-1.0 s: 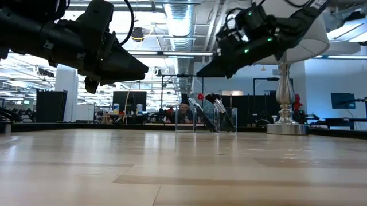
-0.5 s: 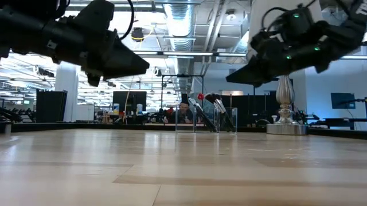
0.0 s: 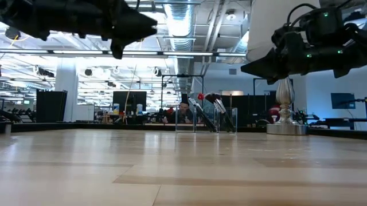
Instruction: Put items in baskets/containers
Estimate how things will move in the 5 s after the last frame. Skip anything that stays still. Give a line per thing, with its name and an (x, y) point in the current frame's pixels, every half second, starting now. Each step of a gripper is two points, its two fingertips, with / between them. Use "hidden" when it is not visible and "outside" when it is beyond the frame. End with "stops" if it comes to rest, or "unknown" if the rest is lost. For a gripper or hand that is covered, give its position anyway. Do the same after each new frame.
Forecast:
robot's left gripper: (157, 27)/(157, 21) (119, 30)/(118, 27) (98, 11)/(98, 10) (96, 7)/(96, 7) (88, 10)/(88, 10) (83, 12)/(83, 12) (88, 23)/(88, 23) (93, 36)/(93, 36) (91, 42)/(91, 42) (94, 46)/(94, 46) (95, 46)/(94, 46)
robot's right gripper: (240, 70)/(240, 70) (256, 60)/(255, 60) (261, 56)/(261, 56) (262, 58)/(262, 58) (269, 55)/(269, 55) (277, 56)/(276, 56) (277, 56)/(276, 56) (277, 58)/(277, 58) (280, 60)/(280, 60) (279, 70)/(279, 70) (280, 75)/(280, 75)

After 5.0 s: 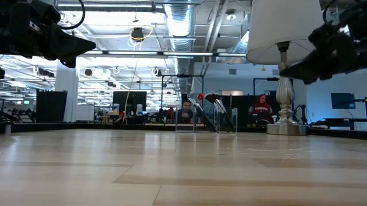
robot's right gripper: (280, 75)/(280, 75) (294, 54)/(294, 54) stops

